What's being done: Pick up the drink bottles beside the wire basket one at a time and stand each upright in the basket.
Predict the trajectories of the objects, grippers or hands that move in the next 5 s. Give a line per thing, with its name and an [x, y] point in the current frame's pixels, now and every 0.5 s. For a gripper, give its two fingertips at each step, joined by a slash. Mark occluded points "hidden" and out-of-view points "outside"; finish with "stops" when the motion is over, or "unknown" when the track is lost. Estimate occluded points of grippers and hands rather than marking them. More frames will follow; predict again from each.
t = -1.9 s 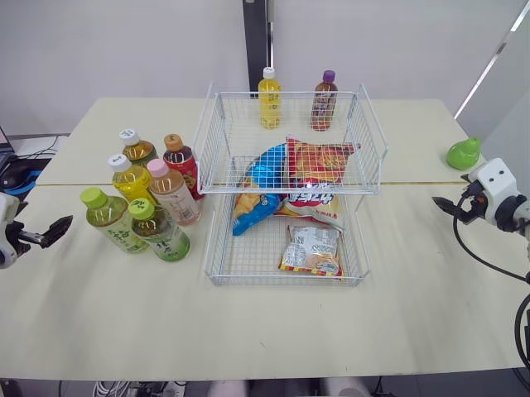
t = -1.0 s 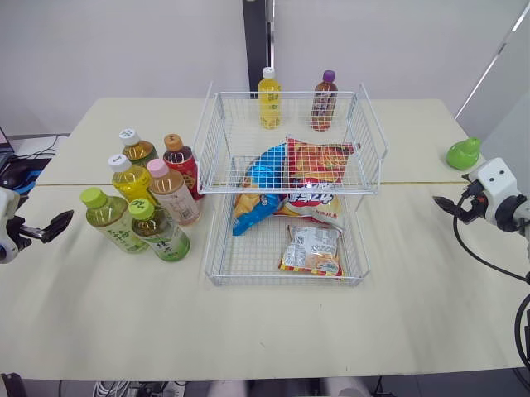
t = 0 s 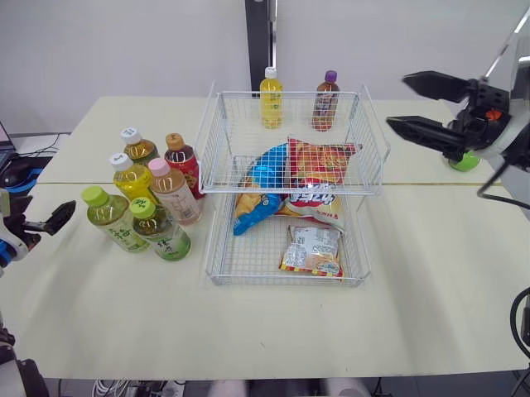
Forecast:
pale green plum tea bottle with green cap: [114, 221] [119, 218] [124, 216] [122, 217] [118, 218] [115, 219] [52, 133] [177, 50] [305, 52] [365, 79] [362, 83]
yellow drink bottle with white cap: [135, 187] [140, 185] [145, 183] [142, 183] [140, 184] [137, 184] [143, 180] [144, 178] hidden [144, 178] [144, 178]
amber tea bottle with dark green label and white cap: [144, 160] [149, 159] [154, 157] [152, 157] [149, 158] [147, 158] [153, 154] [154, 152] hidden [154, 151] [154, 151]
left gripper: [32, 197]/[76, 201] [16, 209]/[63, 217] [0, 222]/[51, 232] [65, 189]/[106, 202] [94, 183]/[121, 191] [93, 186]/[115, 193] [15, 74]/[36, 86] [149, 10]/[173, 13] [304, 0]/[322, 3] [379, 21]/[395, 42] [382, 27]/[398, 56]
right gripper: [402, 79]/[386, 120] [367, 112]/[359, 163] [333, 145]/[331, 205] [326, 137]/[325, 197] [326, 132]/[323, 191] [328, 128]/[323, 186] [327, 125]/[321, 181] [362, 110]/[344, 166] [399, 114]/[367, 164] [421, 128]/[378, 171] [428, 124]/[382, 166]

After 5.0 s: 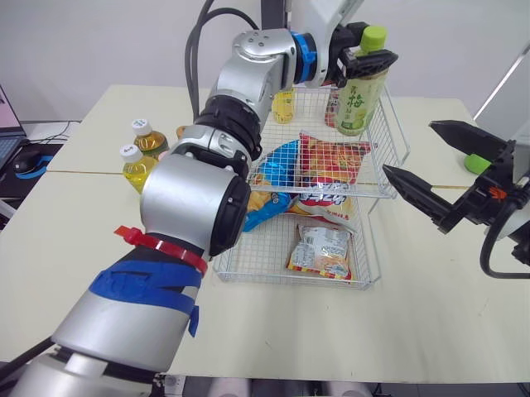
pale green plum tea bottle with green cap: [362, 83] [356, 81] [351, 80] [346, 80] [342, 81] [339, 82] [337, 82] [338, 80] [339, 79] [337, 79] [346, 79]
yellow drink bottle with white cap: [144, 178] [141, 179] [138, 180] [136, 181] [135, 181] [134, 182] [133, 182] [130, 181] [129, 181] [124, 183] [112, 97]
amber tea bottle with dark green label and white cap: [154, 151] [151, 152] [148, 153] [145, 153] [145, 154] [144, 154] [142, 154] [139, 154] [137, 154] [136, 154] [144, 150]
peach drink bottle with pink cap: [181, 187] [178, 187] [176, 187] [174, 187] [173, 187] [172, 188] [171, 188] [169, 188] [167, 188] [166, 188] [172, 184]
left gripper: [382, 27]/[398, 56] [279, 38]/[308, 65] [175, 49]/[217, 73] [97, 80]/[147, 100] [57, 141]/[107, 154] [16, 203]/[68, 208] [27, 205]/[76, 209] [72, 167]/[115, 174] [109, 147]/[140, 155] [112, 151]/[133, 157] [85, 61]/[107, 63]
right gripper: [428, 124]/[382, 166] [374, 115]/[342, 160] [319, 106]/[301, 154] [286, 100]/[276, 150] [284, 99]/[272, 148] [282, 98]/[268, 146] [285, 96]/[269, 146] [292, 94]/[273, 146] [296, 93]/[277, 146] [297, 94]/[278, 146] [293, 85]/[272, 135]

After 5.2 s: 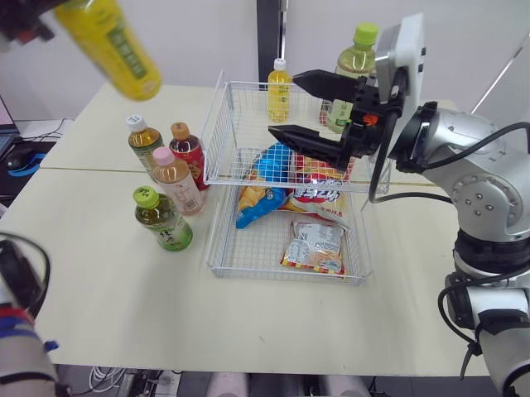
pale green plum tea bottle with green cap: [353, 79] [351, 78] [348, 77] [346, 76] [344, 77] [340, 77] [336, 78] [338, 80] stops
yellow drink bottle with white cap: [106, 40] [172, 49] [238, 59] [305, 69] [304, 75] [299, 79] [295, 80] [298, 81] stops
amber tea bottle with dark green label and white cap: [150, 148] [147, 148] [143, 147] [140, 147] [139, 148] [137, 149] [136, 150] [140, 149] stops
green tea bottle with printed green cap: [162, 219] hidden hidden hidden hidden hidden [152, 222] [154, 220] stops
peach drink bottle with pink cap: [177, 182] hidden hidden hidden hidden hidden [164, 183] [168, 182] stops
left gripper: [70, 0]/[93, 0] [152, 2]/[173, 8] [233, 5]/[254, 15] [314, 7]/[335, 23] [316, 13]/[336, 30] [253, 8]/[284, 17] [152, 35]/[194, 35] [57, 122]/[99, 124] [17, 167]/[55, 170] [58, 150]/[89, 154] [99, 133]/[122, 137]
right gripper: [291, 79]/[267, 128] [319, 80]/[288, 128] [346, 82]/[309, 128] [374, 84]/[330, 127] [376, 84]/[332, 127] [354, 91]/[316, 138] [319, 100]/[291, 151] [286, 100]/[266, 154] [272, 99]/[254, 153] [284, 93]/[263, 147] [296, 87]/[272, 141]

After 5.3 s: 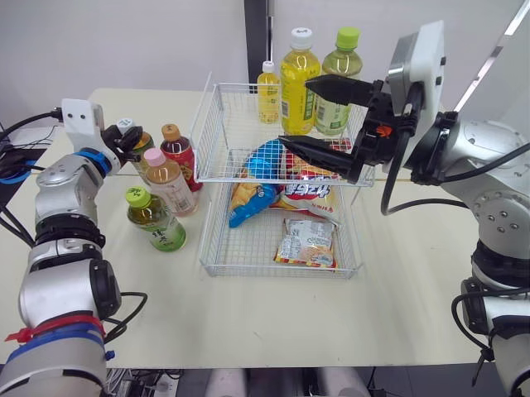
yellow drink bottle with white cap: [300, 84] [304, 81] [308, 79] [298, 78] [298, 78] [294, 78] [291, 79] [289, 82] stops
amber tea bottle with dark green label and white cap: [142, 151] [172, 84] [202, 18] [254, 51] [258, 73] [255, 73] [251, 74] [251, 77] stops
left gripper: [124, 123]/[142, 127] [157, 62]/[178, 64] [190, 0]/[214, 0] [250, 0]/[269, 7] [253, 20]/[272, 37] [159, 71]/[191, 83] [66, 121]/[110, 129] [43, 168]/[92, 176] [67, 212]/[116, 225] [103, 198]/[141, 209] [125, 187]/[154, 196]
right gripper: [304, 84]/[277, 137] [306, 79]/[279, 132] [309, 75]/[280, 127] [329, 73]/[294, 124] [335, 75]/[300, 126] [311, 87]/[284, 141] [286, 99]/[268, 155] [276, 111]/[268, 167] [276, 123]/[279, 177] [279, 118]/[280, 173] [282, 115]/[281, 171]

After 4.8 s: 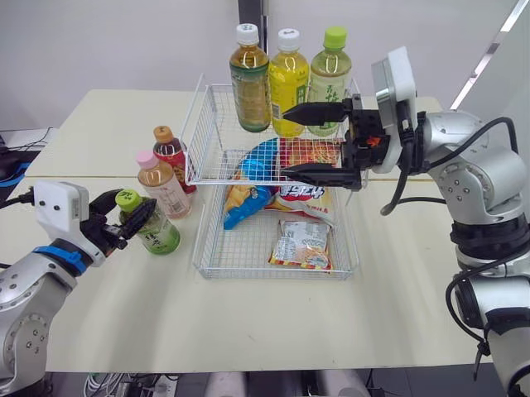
green tea bottle with printed green cap: [149, 222] [147, 216] [211, 180] [275, 144] [339, 108] [332, 104] [329, 104] [333, 105] [336, 106] [332, 106] [331, 106]
left gripper: [124, 189]/[157, 199] [125, 184]/[150, 191] [200, 138]/[222, 152] [276, 93]/[293, 113] [351, 48]/[365, 74] [317, 25]/[341, 58] [196, 28]/[232, 57] [70, 124]/[117, 141] [54, 218]/[101, 227] [106, 162]/[149, 173] [135, 151]/[166, 159]
right gripper: [281, 115]/[280, 171] [285, 115]/[282, 170] [318, 114]/[305, 166] [351, 112]/[328, 162] [383, 111]/[352, 157] [375, 108]/[345, 156] [328, 115]/[311, 168] [273, 125]/[271, 181] [262, 124]/[264, 181] [273, 116]/[271, 173] [281, 112]/[276, 169]

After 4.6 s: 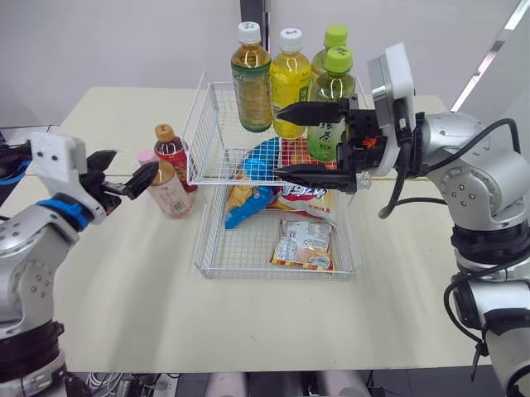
peach drink bottle with pink cap: [165, 184] [166, 184] [176, 147] [198, 55] [229, 40] [265, 76] [285, 99] [284, 101] [286, 102] stops
left gripper: [117, 151]/[159, 162] [139, 150]/[167, 158] [159, 116]/[180, 122] [174, 33]/[199, 35] [213, 10]/[238, 18] [267, 26]/[290, 49] [243, 21]/[271, 51] [150, 22]/[190, 44] [131, 76]/[173, 91] [113, 130]/[157, 139] [144, 129]/[182, 136]
right gripper: [275, 114]/[272, 172] [282, 111]/[277, 168] [297, 104]/[287, 160] [324, 91]/[308, 144] [338, 86]/[317, 138] [344, 88]/[319, 140] [333, 88]/[310, 142] [304, 89]/[290, 146] [288, 94]/[277, 152] [272, 99]/[265, 158] [278, 95]/[267, 156]

